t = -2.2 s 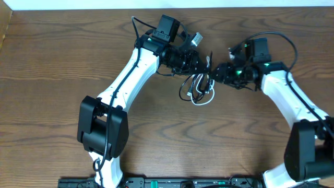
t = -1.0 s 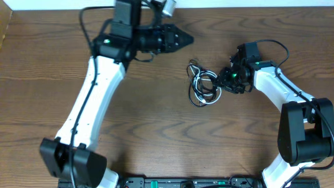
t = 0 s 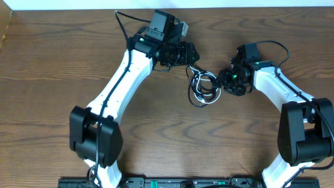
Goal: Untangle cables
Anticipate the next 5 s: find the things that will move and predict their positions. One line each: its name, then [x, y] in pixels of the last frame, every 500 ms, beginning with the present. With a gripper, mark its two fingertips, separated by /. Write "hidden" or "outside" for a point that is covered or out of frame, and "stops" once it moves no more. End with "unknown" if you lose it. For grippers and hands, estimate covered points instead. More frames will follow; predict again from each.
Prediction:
black cable: [201, 85] [201, 85] [201, 85] [199, 89] [199, 89] [199, 89] [198, 90] [196, 90] [198, 91] [200, 89] [199, 85]
white cable: [205, 86] [205, 86] [205, 86] [203, 90] [203, 90] [203, 91] [201, 92] [199, 92] [200, 93] [203, 91] [204, 90]
robot's left gripper: [185, 59]/[198, 58] [185, 73]/[198, 72] [190, 73]/[204, 73] [195, 73]/[196, 73] [197, 73]/[198, 74] [198, 73]/[199, 73] [198, 74]/[199, 74] [198, 74]/[199, 74] [198, 74]/[199, 74] [202, 75]/[202, 75] [190, 45]/[190, 45]
robot's right gripper: [214, 84]/[225, 89] [214, 84]/[225, 89] [214, 84]/[225, 89] [214, 84]/[225, 89] [214, 88]/[223, 92] [215, 88]/[220, 90] [210, 84]/[212, 84] [212, 81]/[212, 81] [207, 86]/[207, 86] [209, 91]/[209, 91] [209, 91]/[209, 91]

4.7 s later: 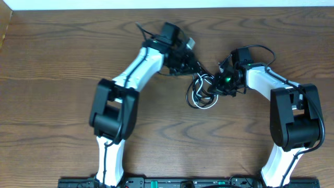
robot's left gripper: [198, 70]/[199, 69] [176, 33]/[176, 33] [170, 45]/[171, 44] [182, 64]/[193, 62] [198, 86]/[211, 87] [203, 89]/[204, 89] [206, 84]/[207, 84] [209, 81]/[210, 81] [206, 77]/[207, 77] [200, 53]/[201, 53] [178, 38]/[179, 38]
robot's right gripper: [209, 91]/[209, 91] [210, 91]/[210, 91] [212, 89]/[212, 89] [217, 83]/[224, 86] [221, 83]/[228, 86] [220, 83]/[228, 86] [216, 84]/[219, 85] [212, 84]/[215, 85] [208, 91]/[211, 92] stops

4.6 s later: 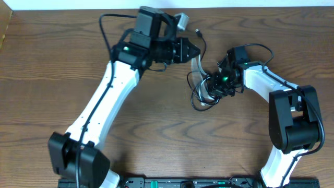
black cable: [202, 85] [201, 86] [200, 87] [199, 88] [200, 88] [201, 89] [201, 89] [201, 89] [199, 87] [198, 84] [198, 80]
white cable: [205, 85] [196, 89] [187, 94] [181, 97] [182, 97] [183, 97] [183, 97] [183, 97] [182, 97] [180, 95] [180, 93]
robot's left gripper: [197, 50]/[198, 50] [176, 39]/[177, 39] [166, 59]/[167, 59] [145, 58]/[158, 58] [168, 65]/[180, 66] [193, 84]/[204, 84] [208, 96]/[218, 95] [204, 98]/[214, 98] [199, 97]/[209, 96] [192, 93]/[204, 94] [196, 88]/[199, 88]
robot's right gripper: [206, 90]/[210, 92] [206, 90]/[210, 92] [205, 89]/[210, 92] [204, 89]/[210, 92] [213, 73]/[222, 77] [237, 75]/[247, 81] stops

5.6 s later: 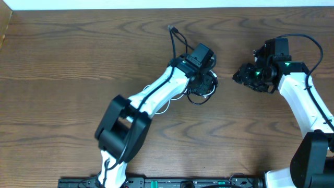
black cable: [199, 79] [199, 79] [201, 78] [202, 78] [198, 81] [194, 84] [194, 83] [193, 83] [193, 80] [194, 66] [204, 71]
white cable: [181, 92] [181, 92] [183, 91] [186, 88] [187, 87] [187, 85] [185, 85] [184, 85] [183, 83] [184, 74] [197, 73]
robot's left gripper: [203, 87]/[204, 87] [195, 88]/[207, 91] [192, 86]/[203, 86] [203, 87]/[204, 87] [203, 83]/[204, 83] [213, 73]/[214, 72] [191, 64]/[192, 64] [176, 66]/[176, 65] [175, 68]/[175, 68] [185, 70]/[186, 69] [186, 71]/[194, 69]
robot's right gripper: [234, 77]/[245, 82] [235, 77]/[245, 82] [235, 78]/[246, 83] [235, 80]/[246, 85] [232, 78]/[243, 83] [220, 72]/[228, 75] [201, 77]/[208, 79] [188, 86]/[195, 87] [184, 88]/[184, 88] [197, 62]/[197, 62] [204, 61]/[204, 61]

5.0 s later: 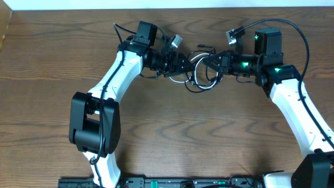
black cable: [204, 71] [204, 71] [193, 65] [201, 68] [210, 72] [206, 73] [204, 71] [202, 67] [200, 64] [201, 63] [207, 72]
white cable: [197, 73] [200, 72] [191, 68] [200, 69] [207, 73] [203, 74] [200, 71] [197, 69] [193, 66] [194, 65] [199, 70]
robot's left gripper: [186, 71]/[194, 69] [192, 74]/[202, 74] [184, 70]/[185, 70] [194, 71]/[195, 71] [205, 72]/[206, 72] [207, 71]/[207, 71] [209, 66]/[210, 66] [197, 57]/[197, 57] [196, 56]/[197, 56] [201, 56]/[202, 56] [199, 58]/[199, 58]
robot's right gripper: [204, 61]/[204, 61] [203, 61]/[203, 61] [256, 40]/[256, 40] [249, 59]/[253, 63] [220, 65]/[227, 66] [218, 73]/[224, 74] [212, 72]/[218, 74] [223, 67]/[229, 69] [209, 68]/[214, 68] [209, 71]/[216, 74] [221, 81]/[228, 84]

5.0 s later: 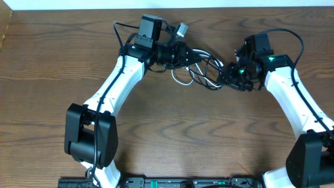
black cable: [207, 72] [209, 77] [205, 81] [200, 90] [204, 91] [202, 93] [193, 95] [186, 94] [181, 92] stops
white cable: [199, 70] [201, 74] [199, 79] [200, 90] [203, 89] [203, 91] [195, 93] [188, 93] [181, 93] stops
robot's left gripper: [199, 58]/[199, 58] [194, 63]/[195, 63] [190, 74]/[191, 74] [198, 83]/[199, 83] [204, 81]/[205, 82] [205, 82]/[205, 82] [199, 77]/[201, 78] [193, 78]/[197, 79] [185, 75]/[192, 77] [174, 83]/[186, 83] [181, 88]/[191, 92]
robot's right gripper: [221, 81]/[228, 84] [226, 86]/[232, 88] [224, 86]/[232, 89] [221, 78]/[221, 78] [212, 74]/[217, 76] [202, 74]/[209, 77] [200, 91]/[204, 93] [200, 89]/[203, 91] [202, 89]/[205, 91] [204, 87]/[211, 91] [205, 87]/[213, 90]

